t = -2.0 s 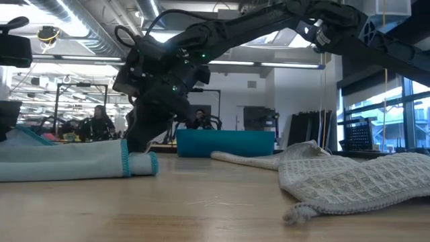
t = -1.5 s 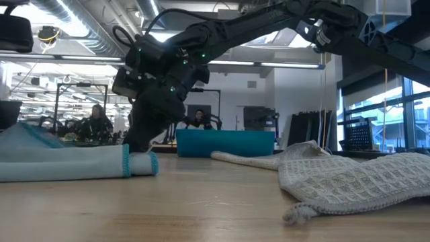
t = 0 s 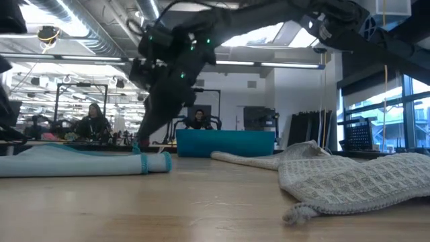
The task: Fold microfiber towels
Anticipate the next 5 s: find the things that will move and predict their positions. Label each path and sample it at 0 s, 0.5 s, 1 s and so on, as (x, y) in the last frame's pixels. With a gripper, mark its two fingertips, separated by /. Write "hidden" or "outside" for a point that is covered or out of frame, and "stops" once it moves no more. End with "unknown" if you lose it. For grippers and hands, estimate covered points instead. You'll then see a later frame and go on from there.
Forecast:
light blue towel with teal trim: (77, 163) (77, 163) (78, 163) (79, 163) (80, 163) (79, 162) (79, 162) (105, 149) (122, 143) (124, 147) (151, 153)
robot's left gripper: (12, 118)/(6, 117) (36, 103)/(29, 103) (53, 89)/(46, 90) (65, 86)/(60, 88) (66, 86)/(61, 88) (66, 86)/(62, 88) (66, 86)/(61, 88) (65, 86)/(60, 88) (67, 57)/(60, 57) (41, 53)/(23, 50) (41, 50)/(23, 48)
robot's right gripper: (141, 140)/(139, 140) (144, 119)/(132, 118) (142, 162)/(140, 147) (149, 172)/(147, 154) (136, 156)/(134, 140) (142, 173)/(142, 152) (137, 182)/(137, 169) (139, 120)/(139, 120) (158, 109)/(158, 109) (184, 132)/(183, 132) (188, 144)/(188, 143)

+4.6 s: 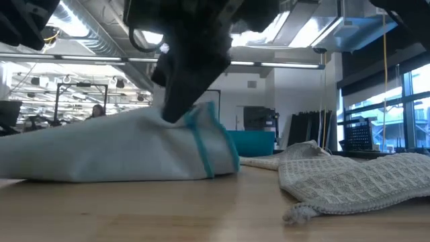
light blue towel with teal trim: (124, 148) (157, 155) (178, 156) (189, 153) (201, 150) (220, 152) (225, 153) (225, 153) (224, 153) (220, 153) (220, 153)
white waffle-weave towel: (343, 178) (343, 178) (340, 177) (335, 175) (330, 173) (310, 169) stops
robot's left gripper: (41, 49)/(22, 46) (42, 52)/(24, 50) (56, 54)/(42, 54) (62, 52)/(50, 51) (62, 63)/(52, 63) (64, 62)/(54, 61) (67, 59)/(57, 59) (96, 72)/(91, 76) (168, 110)/(164, 114) (198, 133)/(191, 144) (197, 148)/(190, 158)
robot's right gripper: (172, 122)/(171, 123) (192, 149)/(192, 149) (194, 132)/(194, 132) (207, 139)/(207, 139) (218, 135)/(218, 135) (237, 151)/(237, 151) (247, 146)/(247, 140) (240, 119)/(237, 112) (266, 159)/(257, 146) (252, 158)/(246, 146) (254, 165)/(248, 154)

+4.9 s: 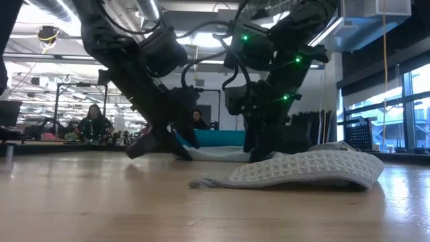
light blue towel with teal trim: (220, 153) (220, 153) (219, 153) (219, 153) (222, 117) (221, 100) (220, 110) (218, 111) (218, 121) (219, 134) (218, 134)
white waffle-weave towel: (307, 169) (307, 169) (307, 169) (334, 171) (337, 172) stops
robot's left gripper: (198, 148)/(190, 158) (196, 149)/(189, 159) (195, 150)/(191, 156) (193, 153)/(193, 153) (199, 89)/(199, 90) (198, 85)/(198, 85) (200, 95)/(200, 95) (198, 100)/(198, 100) (195, 116)/(195, 116) (193, 127)/(192, 128) (192, 125)/(191, 129)
robot's right gripper: (255, 166)/(249, 155) (253, 161)/(247, 149) (250, 164)/(246, 154) (253, 160)/(252, 158) (250, 97)/(250, 96) (240, 89)/(240, 88) (239, 95)/(239, 94) (238, 106)/(238, 105) (240, 118)/(239, 117) (249, 133)/(248, 131) (256, 133)/(254, 127)

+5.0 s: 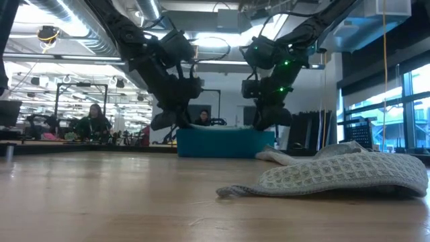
white waffle-weave towel: (339, 172) (339, 172) (339, 172) (339, 172) (339, 172) (339, 172) (339, 172) (339, 172) (339, 172) (337, 170) (324, 159)
robot's left gripper: (192, 125)/(191, 129) (188, 106)/(187, 108) (208, 88)/(208, 88) (222, 52)/(223, 50) (226, 47)/(225, 45) (230, 35)/(229, 33) (236, 39)/(235, 36) (228, 56)/(227, 54) (225, 63)/(224, 61) (224, 65)/(223, 64) (221, 70)/(220, 69)
robot's right gripper: (256, 133)/(254, 127) (249, 99)/(250, 95) (235, 92)/(238, 93) (241, 89)/(244, 89) (225, 80)/(229, 82) (233, 87)/(239, 89) (282, 101)/(284, 104) (350, 128)/(340, 121) (347, 149)/(336, 135) (341, 157)/(334, 146) (340, 146)/(340, 146)

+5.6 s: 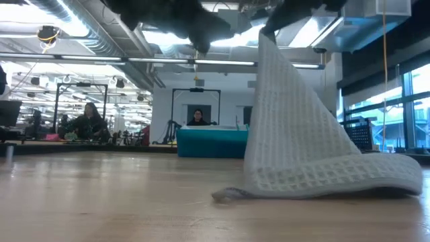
white waffle-weave towel: (308, 146) (304, 158) (284, 166) (269, 176) (262, 184) stops
robot's left gripper: (230, 37)/(226, 31) (221, 26)/(218, 21) (169, 46)/(165, 40) (158, 30)/(155, 24) (152, 26)/(147, 19) (105, 63)/(88, 58) (39, 131)/(4, 134) (46, 147)/(19, 154) (64, 144)/(40, 151) (57, 171)/(30, 178) (76, 128)/(52, 133)
robot's right gripper: (265, 37)/(265, 37) (230, 24)/(230, 24) (156, 33)/(156, 33) (142, 22)/(141, 24) outside/(140, 3) (339, 4)/(283, 62) outside outside outside outside outside

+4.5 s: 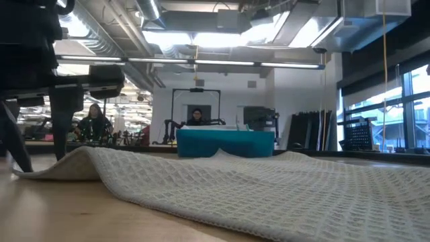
white waffle-weave towel: (262, 185) (261, 186) (261, 186) (261, 186) (264, 184) (257, 149) (222, 90) (186, 71) (188, 63) (190, 70) (189, 75)
robot's left gripper: (57, 171)/(30, 178) (76, 128)/(52, 133) (45, 160)/(15, 164) (51, 187)/(22, 192) (51, 188)/(50, 188) (86, 132)/(86, 132) (115, 29)/(115, 29) outside outside outside outside

